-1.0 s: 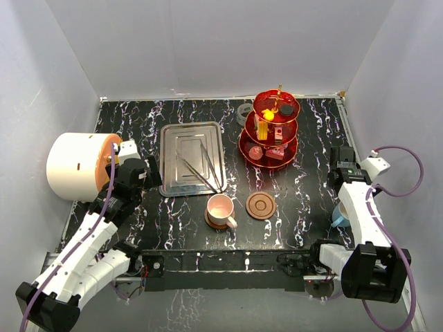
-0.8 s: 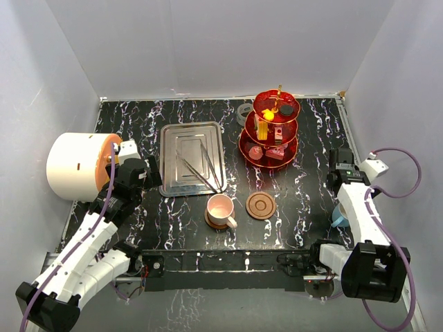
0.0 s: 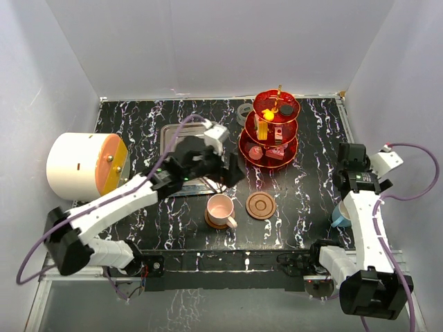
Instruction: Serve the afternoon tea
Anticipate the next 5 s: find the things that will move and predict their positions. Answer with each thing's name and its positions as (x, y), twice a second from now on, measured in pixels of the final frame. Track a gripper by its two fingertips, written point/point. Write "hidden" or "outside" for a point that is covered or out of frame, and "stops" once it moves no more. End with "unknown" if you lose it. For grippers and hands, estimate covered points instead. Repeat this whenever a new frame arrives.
blue mug: (344, 214) (344, 214) (344, 214) (344, 214) (344, 214) (342, 215) (336, 215) (329, 212) (317, 202) (287, 203) (273, 202)
robot's left gripper: (224, 164)/(244, 174) (282, 188)/(302, 200) (315, 191)/(336, 200) (325, 200)/(346, 209) (327, 205)/(345, 212) (335, 208)/(344, 211) (326, 207)/(333, 210) (323, 212)/(325, 212) (309, 201)/(310, 202) (279, 197)/(281, 198) (264, 195)/(265, 196)
robot's right gripper: (352, 172)/(368, 193) (361, 155)/(377, 179) (368, 152)/(383, 177) (372, 151)/(386, 178) (367, 155)/(383, 180) (368, 161)/(383, 187) (367, 160)/(382, 186) (367, 159)/(382, 184) (357, 157)/(374, 180) (346, 173)/(363, 193) (342, 184)/(359, 202)

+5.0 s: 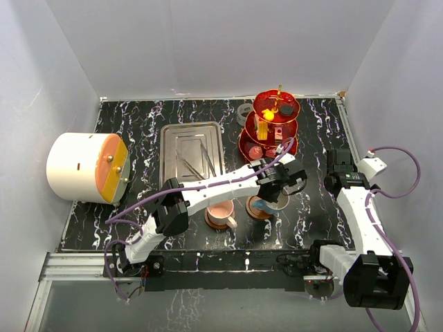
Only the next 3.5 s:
blue mug: (273, 202) (262, 201) (259, 198) stops
robot's left gripper: (262, 196)/(264, 196) (251, 197)/(253, 198) (247, 193)/(258, 196) (247, 195)/(260, 196) (249, 196)/(256, 197) (242, 183)/(268, 186) (188, 152)/(216, 151) (143, 154)/(171, 149)
robot's right gripper: (341, 184)/(359, 203) (341, 186)/(359, 204) (340, 186)/(358, 204) (340, 186)/(358, 204) (340, 186)/(358, 204) (342, 182)/(359, 201) (349, 176)/(366, 198) (351, 176)/(367, 198)

